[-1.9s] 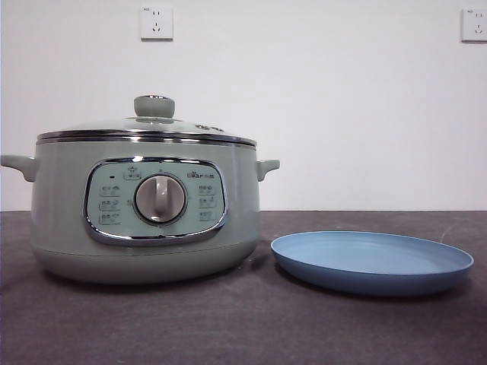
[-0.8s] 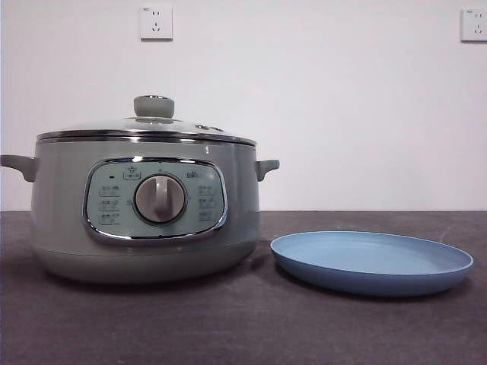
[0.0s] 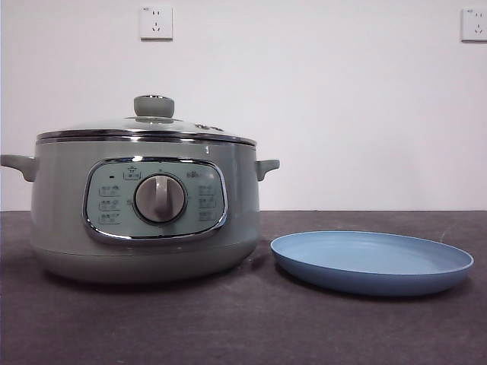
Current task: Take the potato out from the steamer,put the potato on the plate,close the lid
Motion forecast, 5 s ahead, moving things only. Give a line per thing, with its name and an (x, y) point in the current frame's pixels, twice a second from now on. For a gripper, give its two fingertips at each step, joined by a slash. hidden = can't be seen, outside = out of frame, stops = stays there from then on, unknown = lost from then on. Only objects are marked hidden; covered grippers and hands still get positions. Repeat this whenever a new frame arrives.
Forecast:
glass steamer lid with knob: (148, 125) (148, 125) (148, 125) (148, 125) (148, 125) (146, 96) hidden hidden hidden hidden hidden
left gripper: outside (109, 5)/(159, 1) (135, 79)/(186, 60) (137, 102)/(179, 93) (138, 115)/(174, 113) (136, 75)/(172, 78) outside outside outside outside outside
right gripper: outside outside outside outside outside outside outside outside (135, 75)/(195, 94) (130, 139)/(188, 149) (134, 189)/(183, 186)

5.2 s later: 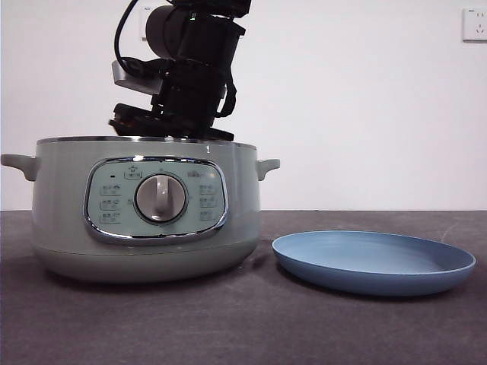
glass steamer lid with knob: hidden hidden hidden hidden hidden hidden hidden (148, 2) (145, 28) (148, 98) (147, 124)
orange-brown potato: hidden (209, 70) (366, 22) (394, 111) (370, 209) (373, 242) (374, 245) stops
left gripper: outside outside outside outside outside outside outside outside outside (137, 80)/(173, 78) (139, 114)/(176, 111)
right gripper: (139, 204)/(181, 195) (180, 74)/(219, 65) outside (361, 114)/(411, 103) (337, 211)/(385, 203) (340, 243)/(387, 235) (349, 149)/(400, 153) (361, 23)/(418, 44) (383, 3)/(445, 28) (392, 8)/(456, 33) (393, 9)/(458, 34)

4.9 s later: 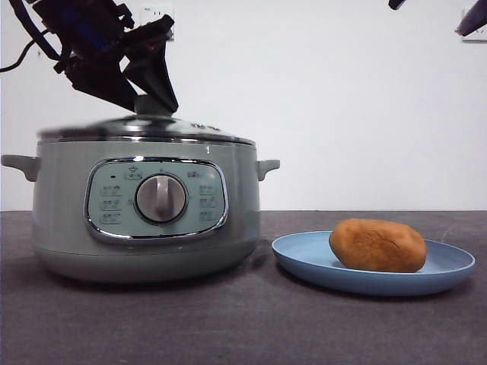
left gripper: (139, 113)/(176, 111) (140, 114)/(177, 112) (132, 82)/(179, 70) outside outside outside outside outside outside outside outside
right gripper: (393, 9)/(458, 34) (393, 9)/(457, 34) (391, 8)/(455, 33) (385, 1)/(457, 1) outside outside outside outside outside outside outside

